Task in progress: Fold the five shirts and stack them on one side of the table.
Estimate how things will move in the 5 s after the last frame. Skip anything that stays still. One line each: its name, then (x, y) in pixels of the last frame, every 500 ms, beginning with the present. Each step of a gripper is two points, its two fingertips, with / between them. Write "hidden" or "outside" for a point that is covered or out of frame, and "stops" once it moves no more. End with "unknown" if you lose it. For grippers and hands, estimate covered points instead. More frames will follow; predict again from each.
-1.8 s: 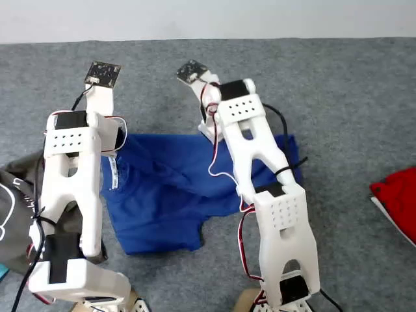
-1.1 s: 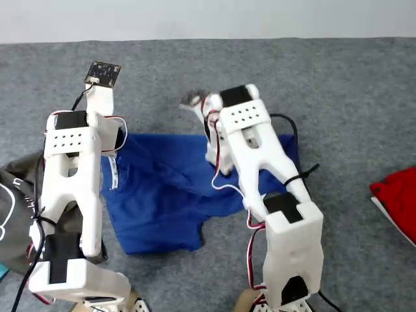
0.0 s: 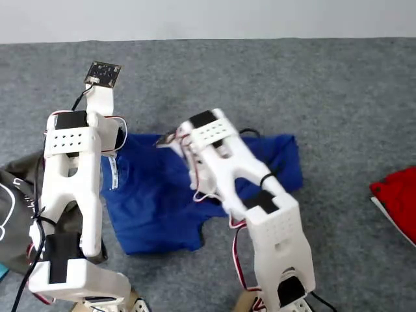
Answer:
blue T-shirt: (188, 183) (188, 181) (188, 180) (185, 177) (179, 173) (182, 181) (185, 180) (192, 180) stops
left gripper: (120, 151)/(117, 153) (120, 151)/(117, 153) (118, 148)/(115, 151) (106, 131)/(104, 134) (89, 113)/(85, 118) (97, 130)/(94, 134) (98, 129)/(92, 140) (100, 129)/(93, 143) (102, 143)/(95, 156) (102, 146)/(96, 159) (104, 147)/(97, 160)
right gripper: (211, 200)/(220, 201) (228, 169)/(232, 172) (226, 161)/(231, 164) (233, 141)/(238, 145) (247, 146)/(253, 150) (231, 159)/(238, 166) (248, 143)/(260, 155) (274, 133)/(287, 144) (263, 142)/(276, 155) (246, 157)/(259, 163) (239, 155)/(252, 164)

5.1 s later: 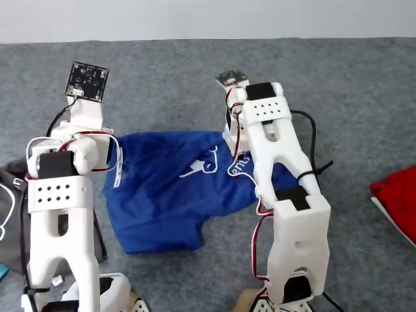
blue T-shirt: (192, 181) (192, 181) (192, 181) (193, 180) (193, 180) (194, 180) (196, 181) (196, 181) (196, 181) (197, 181) (207, 169)
left gripper: (105, 148)/(98, 161) (105, 148)/(98, 161) (111, 150)/(104, 163) (123, 154)/(114, 167) (137, 163)/(126, 174) (160, 180)/(144, 184) (168, 189)/(150, 187) (165, 194)/(148, 190) (162, 196)/(150, 191) (162, 193)/(157, 190) (154, 163)/(150, 162)
right gripper: (239, 154)/(251, 164) (251, 158)/(260, 164) (260, 154)/(268, 159) (268, 145)/(277, 151) (275, 138)/(283, 144) (282, 140)/(288, 145) (289, 142)/(294, 146) (291, 142)/(295, 146) (291, 142)/(295, 146) (291, 142)/(295, 146) (301, 123)/(306, 127)

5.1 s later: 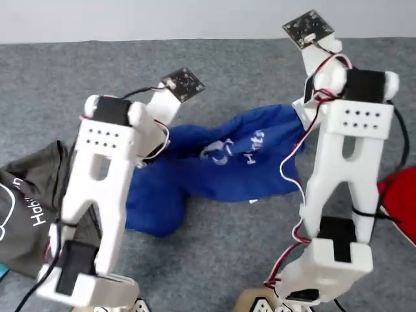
blue T-shirt: (205, 166) (205, 162) (211, 138) (206, 167) (201, 197) (206, 197) (220, 170) (223, 171) (219, 176) (215, 181) (214, 183)
left gripper: (148, 161)/(143, 160) (142, 153)/(137, 152) (95, 86)/(88, 89) (60, 134)/(55, 137) (26, 181)/(21, 186) (33, 166)/(28, 170) (93, 99)/(87, 102) (124, 100)/(119, 102) (134, 107)/(129, 108) (143, 113)/(138, 114) (145, 117)/(141, 118)
right gripper: (304, 122)/(309, 125) (311, 118)/(317, 122) (358, 118)/(363, 125) (372, 157)/(379, 163) (386, 195)/(394, 201) (383, 186)/(391, 193) (357, 130)/(363, 136) (331, 118)/(336, 122) (302, 120)/(307, 124) (273, 122)/(278, 126) (249, 126)/(253, 129)

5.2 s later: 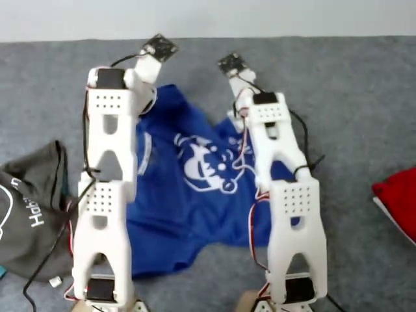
blue T-shirt: (214, 184) (214, 184) (216, 179) (219, 170) (220, 171) (222, 172) (220, 185) (219, 192) (218, 158) (216, 149) (214, 171)
left gripper: (146, 118)/(141, 119) (146, 118)/(141, 119) (150, 115)/(145, 116) (150, 98)/(145, 98) (151, 102)/(147, 102) (151, 109)/(146, 109) (150, 133)/(146, 133) (144, 140)/(140, 140) (124, 88)/(118, 88) (120, 79)/(115, 80) (122, 107)/(116, 107)
right gripper: (240, 127)/(244, 131) (240, 124)/(244, 127) (265, 107)/(269, 110) (296, 95)/(301, 98) (304, 103)/(308, 107) (313, 103)/(317, 107) (313, 122)/(317, 125) (312, 142)/(317, 146) (322, 88)/(326, 93) (319, 82)/(324, 86) (314, 121)/(318, 125)

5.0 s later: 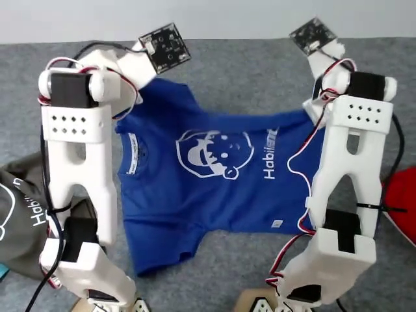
blue T-shirt: (214, 171) (212, 184) (209, 196) (207, 201) stops
left gripper: (122, 107)/(116, 107) (128, 145)/(123, 144) (134, 182)/(130, 180) (131, 203)/(129, 190) (128, 202)/(120, 187) (135, 195)/(118, 192) (138, 197)/(121, 195) (141, 200)/(124, 198) (140, 201)/(124, 199) stops
right gripper: (314, 121)/(318, 125) (308, 155)/(312, 159) (302, 190)/(306, 193) (300, 197)/(309, 205) (299, 180)/(310, 195) (288, 175)/(302, 187) (290, 177)/(304, 188) (291, 179)/(306, 189) (297, 183)/(311, 192) (303, 183)/(316, 192) (307, 172)/(317, 177)

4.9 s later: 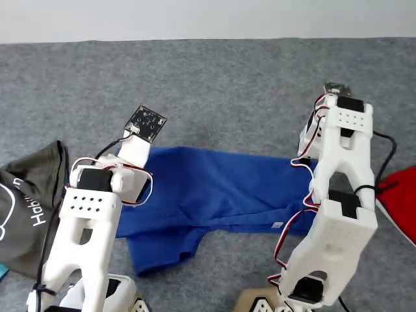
blue T-shirt: (208, 201) (209, 201) (208, 201) (208, 201) (208, 201) (209, 199) (219, 194) (227, 191) (235, 188) (242, 186) (248, 184)
right gripper: (306, 171)/(317, 177) (312, 174)/(321, 180) (304, 175)/(316, 185) (303, 173)/(314, 181) (305, 174)/(310, 176) (300, 171)/(306, 174) (316, 155)/(321, 157) (313, 146)/(318, 148) (316, 141)/(321, 144) (325, 141)/(330, 144) (330, 137)/(335, 140)

